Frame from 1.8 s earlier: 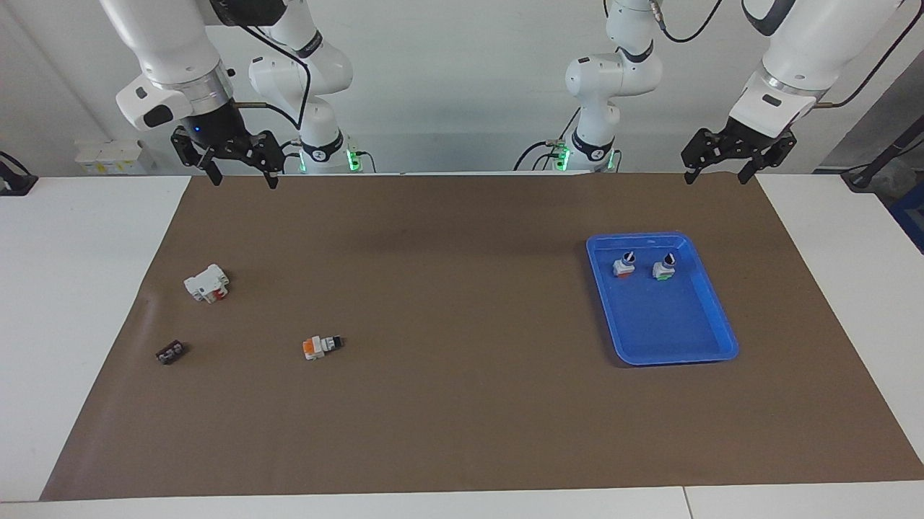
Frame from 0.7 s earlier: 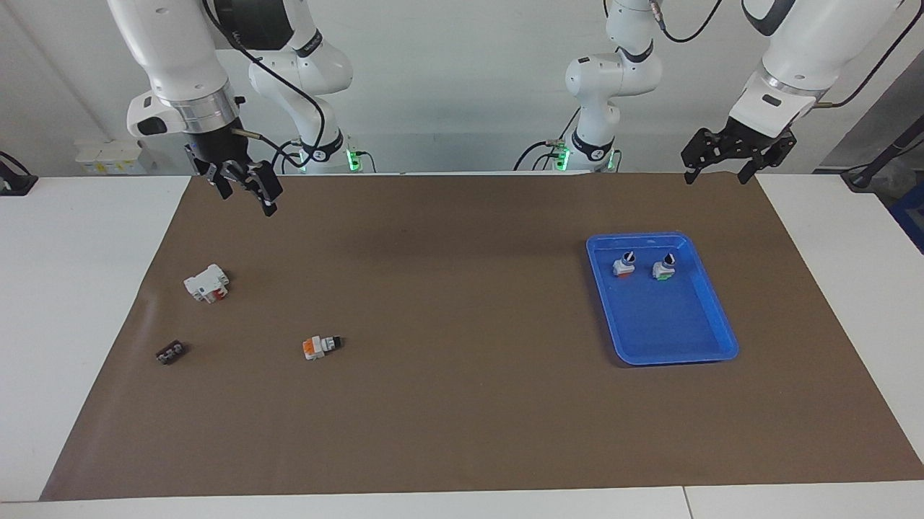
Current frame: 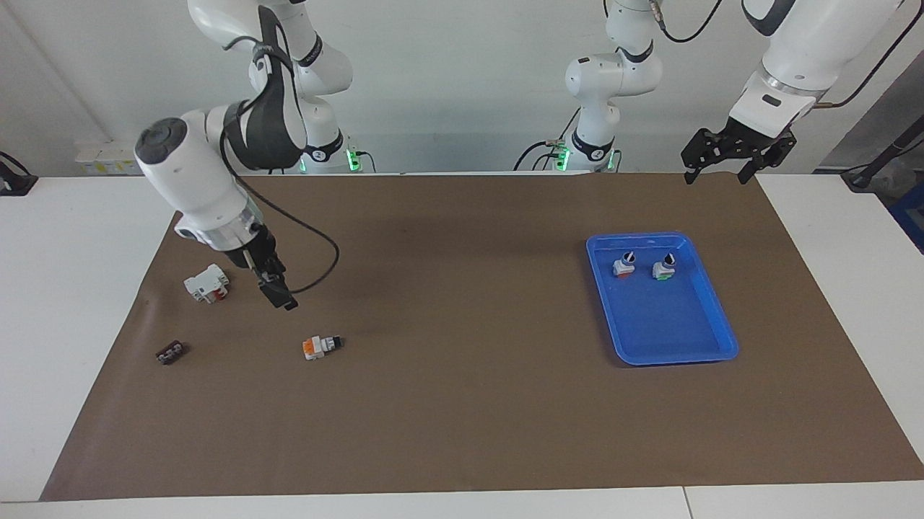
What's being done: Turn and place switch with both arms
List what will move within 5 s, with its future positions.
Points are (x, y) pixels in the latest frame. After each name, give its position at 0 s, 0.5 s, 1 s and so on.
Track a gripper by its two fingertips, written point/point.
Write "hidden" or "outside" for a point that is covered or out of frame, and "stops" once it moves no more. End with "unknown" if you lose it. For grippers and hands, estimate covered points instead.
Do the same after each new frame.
white and orange selector switch: (321, 346) (321, 346) (321, 346) (321, 346) (326, 344) (341, 322) (383, 268) (459, 224) (522, 195) (543, 182) (547, 180)
robot's left gripper: (690, 178)/(741, 177) (690, 178)/(741, 177) (690, 178)/(741, 177) (690, 178)/(741, 177) (690, 178)/(741, 177) (690, 178)/(741, 177) (690, 178)/(741, 177) (689, 177)/(739, 175) (647, 170)/(677, 170) (613, 164)/(629, 161) (597, 176)/(603, 169)
robot's right gripper: (281, 273)/(293, 305) (308, 314)/(318, 347) (319, 331)/(329, 364) (314, 336)/(323, 368) (314, 346)/(317, 361) (336, 326)/(338, 341) (383, 268)/(384, 285) (454, 231)/(458, 246) (520, 201)/(525, 216) (543, 182)/(548, 198) (546, 182)/(551, 197)

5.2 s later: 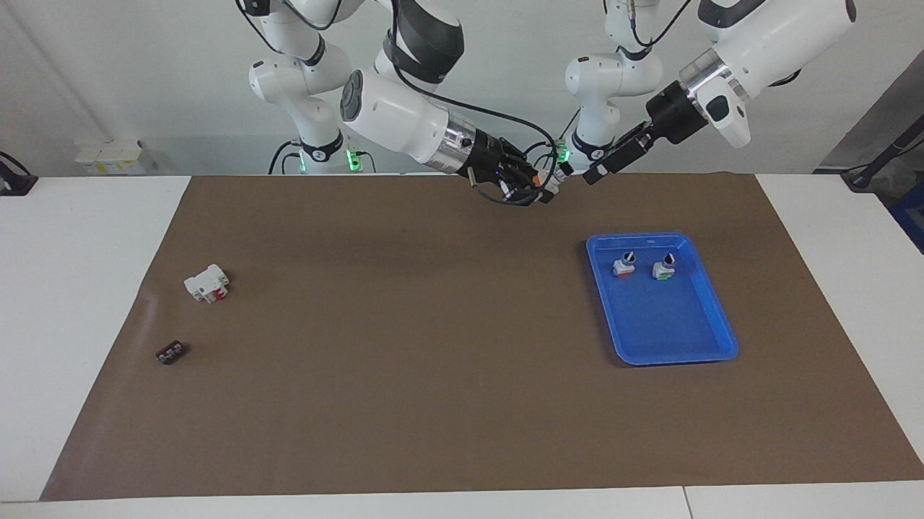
robot's left gripper: (587, 178)/(593, 169) (566, 173)/(571, 166) (565, 174)/(569, 168) (566, 181)/(570, 175) (567, 173)/(571, 168) (569, 175)/(572, 171) (569, 176)/(571, 173) (567, 180)/(568, 176) (567, 178)/(568, 177) stops

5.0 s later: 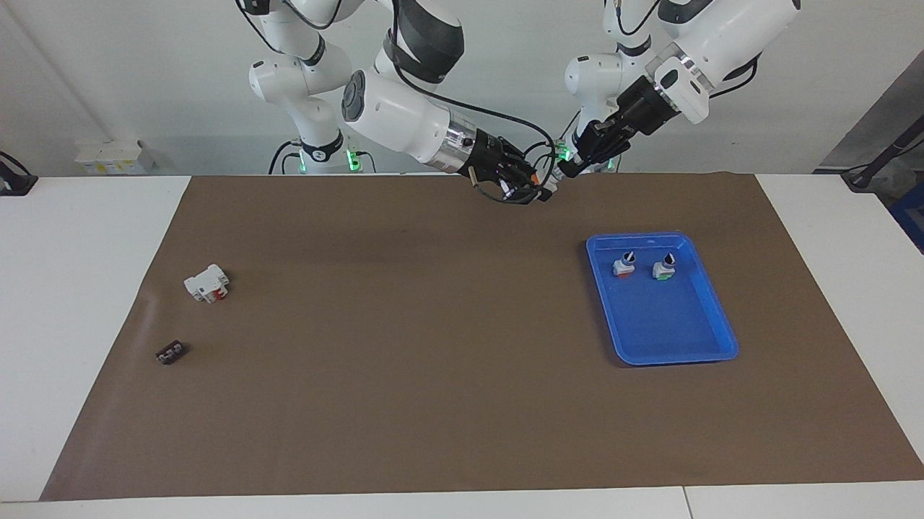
white and orange selector switch: (546, 179) (548, 176) (551, 173) (553, 172) (552, 173) (552, 173) (552, 173) (552, 173) (551, 173) (566, 183) (593, 202)
robot's left gripper: (567, 171)/(569, 172) (567, 167)/(571, 170) (568, 165)/(571, 168) (569, 161)/(573, 164) (568, 162)/(572, 165) (568, 162)/(572, 165) (568, 161)/(572, 165) (568, 160)/(572, 163) (566, 157)/(570, 161) (572, 160)/(575, 164) (605, 185)/(610, 188)
robot's right gripper: (544, 180)/(549, 196) (547, 179)/(553, 194) (548, 178)/(554, 193) (549, 174)/(556, 189) (548, 175)/(555, 190) (549, 175)/(555, 190) (549, 175)/(555, 190) (549, 174)/(555, 189) (539, 175)/(548, 197) (524, 166)/(536, 199) (487, 173)/(508, 195)

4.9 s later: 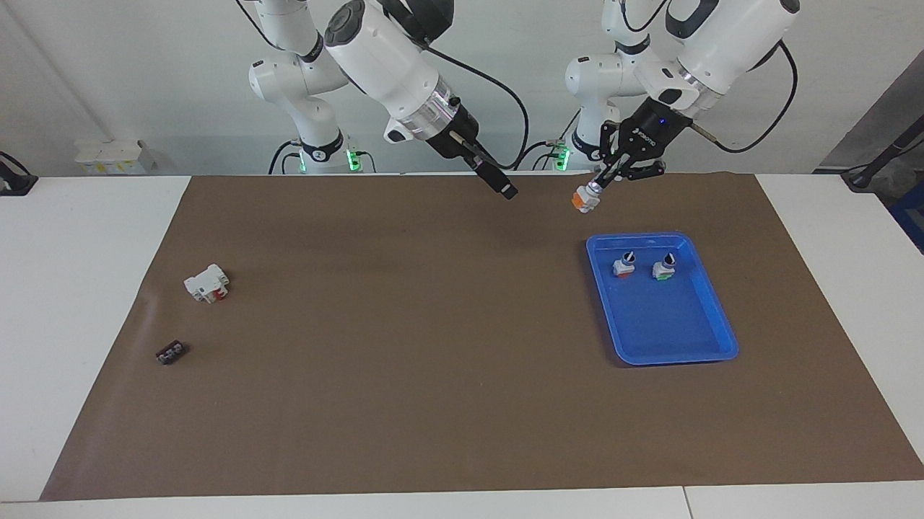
white and orange selector switch: (588, 196) (638, 248) (645, 284) (644, 291) stops
robot's left gripper: (600, 182)/(604, 185) (647, 232)/(652, 234) (650, 272)/(654, 275) (650, 285)/(654, 288) (645, 284)/(653, 290) (642, 246)/(682, 266) (666, 213)/(713, 223) (682, 189)/(732, 190) (674, 179)/(722, 178) (673, 177)/(721, 174) (685, 177)/(733, 173)
robot's right gripper: (492, 171)/(512, 194) (425, 206)/(458, 218) (318, 227)/(363, 234) (236, 216)/(287, 219) (218, 191)/(271, 195) (208, 181)/(261, 183) (193, 179)/(246, 183) (186, 178)/(239, 183) (194, 178)/(247, 182) (193, 178)/(246, 182) (199, 174)/(252, 177)

